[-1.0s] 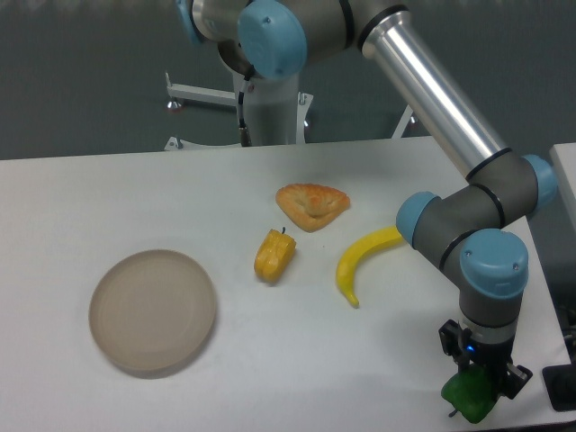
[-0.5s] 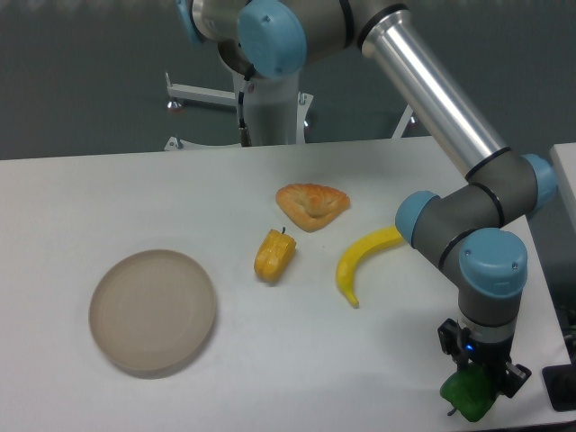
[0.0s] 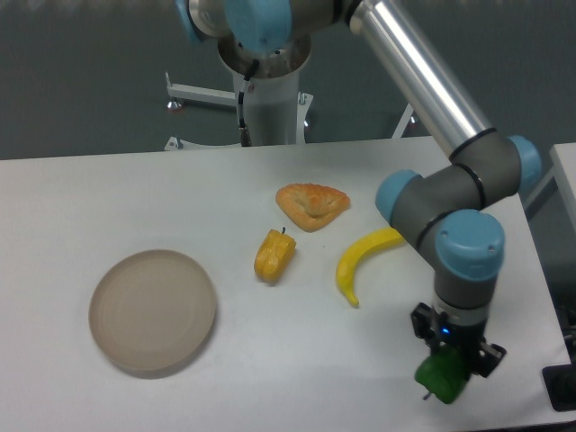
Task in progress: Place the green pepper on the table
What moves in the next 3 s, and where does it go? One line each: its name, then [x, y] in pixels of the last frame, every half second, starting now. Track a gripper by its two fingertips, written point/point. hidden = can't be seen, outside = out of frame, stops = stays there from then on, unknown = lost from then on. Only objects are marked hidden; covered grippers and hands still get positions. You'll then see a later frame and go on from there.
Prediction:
green pepper: [443, 374] [358, 350] [330, 342] [328, 344] stops
gripper: [459, 370]/[440, 359] [373, 343]/[354, 335] [343, 335]/[324, 329] [340, 339]/[322, 332] stops

